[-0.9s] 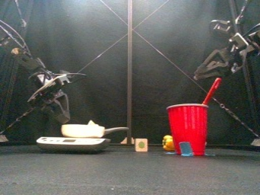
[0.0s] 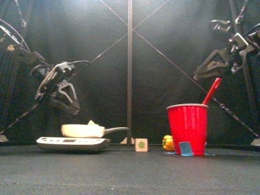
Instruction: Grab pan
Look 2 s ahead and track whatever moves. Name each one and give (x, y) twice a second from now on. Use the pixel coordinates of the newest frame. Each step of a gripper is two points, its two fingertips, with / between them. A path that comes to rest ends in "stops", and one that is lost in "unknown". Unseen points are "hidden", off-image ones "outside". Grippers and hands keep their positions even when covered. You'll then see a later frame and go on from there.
left gripper: (79, 110)/(75, 114) (86, 85)/(84, 91) (82, 72)/(81, 77) (82, 89)/(80, 94) (82, 115)/(78, 118)
right gripper: (195, 73)/(195, 79) (194, 73)/(195, 79) (193, 72)/(194, 77) (191, 65)/(191, 71) (190, 67)/(190, 73)

